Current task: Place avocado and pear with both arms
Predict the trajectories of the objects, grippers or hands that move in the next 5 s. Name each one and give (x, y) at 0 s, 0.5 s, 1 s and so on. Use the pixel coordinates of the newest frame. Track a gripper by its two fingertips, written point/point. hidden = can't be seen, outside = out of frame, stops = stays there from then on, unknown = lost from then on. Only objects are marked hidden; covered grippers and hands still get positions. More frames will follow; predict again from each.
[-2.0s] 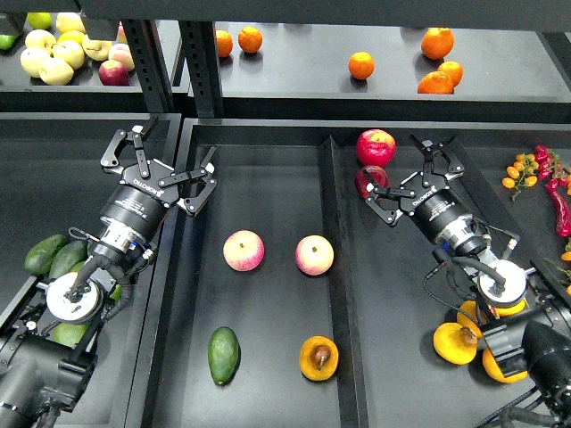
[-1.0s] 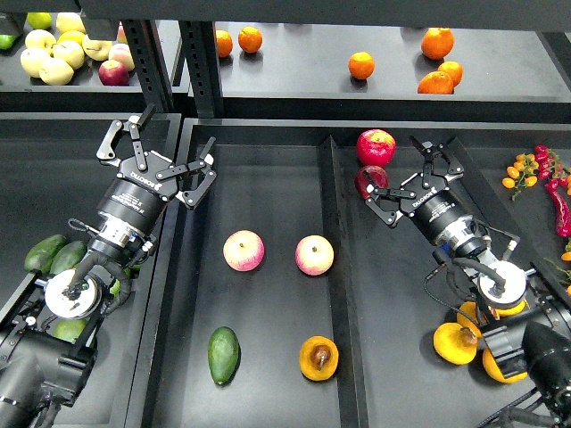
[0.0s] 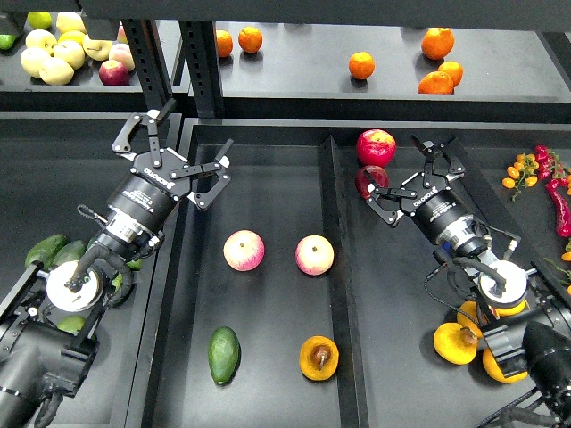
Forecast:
green avocado: (223, 355) (223, 355) (223, 355) (223, 355) (223, 355) (225, 355) (224, 355) (229, 345) (215, 303) (188, 268) (161, 279)
robot's left gripper: (296, 143)/(310, 198) (256, 245)/(229, 283) (247, 300)/(211, 326) (237, 339)/(198, 358) (242, 346)/(203, 364) (243, 356)/(205, 372) (229, 362)/(204, 371) (232, 355)/(215, 362) (251, 322)/(235, 329) (183, 265)/(167, 274) (121, 269)/(104, 282)
robot's right gripper: (426, 147)/(383, 176) (435, 143)/(390, 170) (437, 145)/(392, 171) (437, 151)/(393, 177) (439, 151)/(394, 177) (440, 152)/(395, 178) (440, 151)/(395, 176) (439, 156)/(394, 182) (439, 162)/(395, 187) stops

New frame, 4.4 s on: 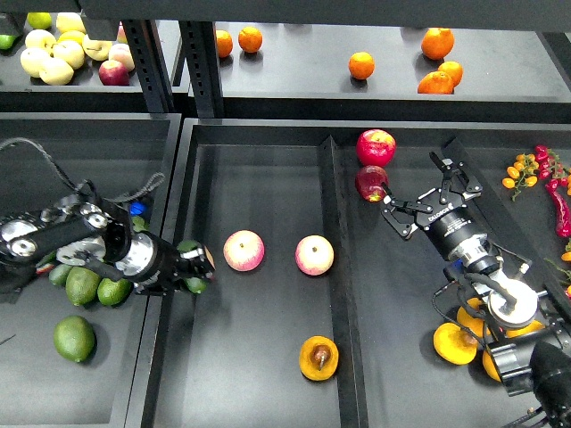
green avocado: (193, 267) (166, 277) (139, 287) (118, 310) (117, 322) stops
robot's left gripper: (199, 275)/(183, 283) (124, 265)/(107, 277) (116, 282)/(96, 297) (123, 287)/(94, 309) (151, 227)/(126, 260) (197, 155)/(202, 199) (172, 140)/(206, 175) (142, 138)/(184, 163) stops
robot's right gripper: (438, 162)/(394, 188) (436, 161)/(392, 187) (436, 161)/(392, 187) (437, 161)/(392, 187) (436, 160)/(392, 186) (436, 161)/(392, 187) (437, 160)/(393, 185) (432, 148)/(388, 175) (379, 127)/(355, 174) (333, 170)/(348, 217) (331, 222)/(357, 261)

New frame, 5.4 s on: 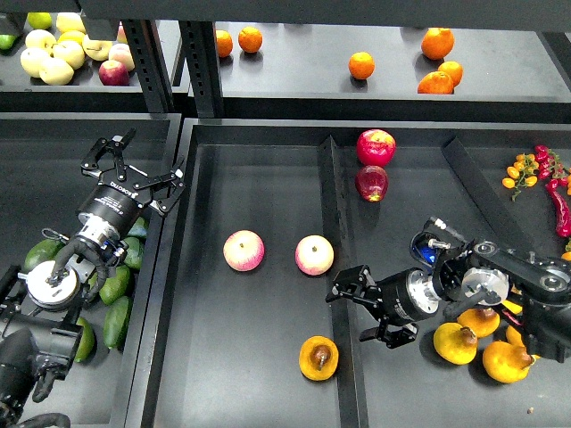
yellow pear: (319, 358) (319, 358) (319, 358) (319, 358) (319, 358) (319, 359) (316, 325) (332, 273) (380, 288) (402, 323) (405, 331)
robot's right gripper: (337, 288)/(364, 325) (332, 317)/(360, 355) (325, 329)/(350, 364) (320, 329)/(341, 361) (322, 335)/(336, 358) (330, 343)/(335, 352) (330, 323)/(331, 324) (359, 250)/(360, 252) (411, 281)/(411, 283) (414, 315)/(417, 326) (419, 311)/(425, 334)

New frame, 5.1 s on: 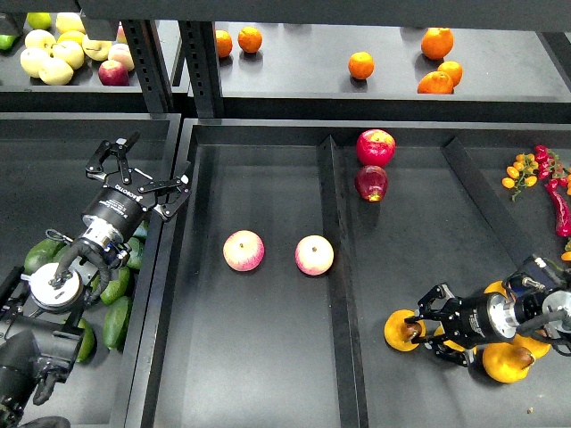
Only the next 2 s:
robot's left gripper: (147, 141)/(192, 170) (148, 141)/(192, 170) (143, 138)/(189, 167) (141, 140)/(187, 167) (137, 132)/(184, 158)
robot's right gripper: (419, 308)/(427, 338) (421, 270)/(427, 316) (440, 196)/(426, 242) (410, 169)/(377, 204) (436, 164)/(394, 189)

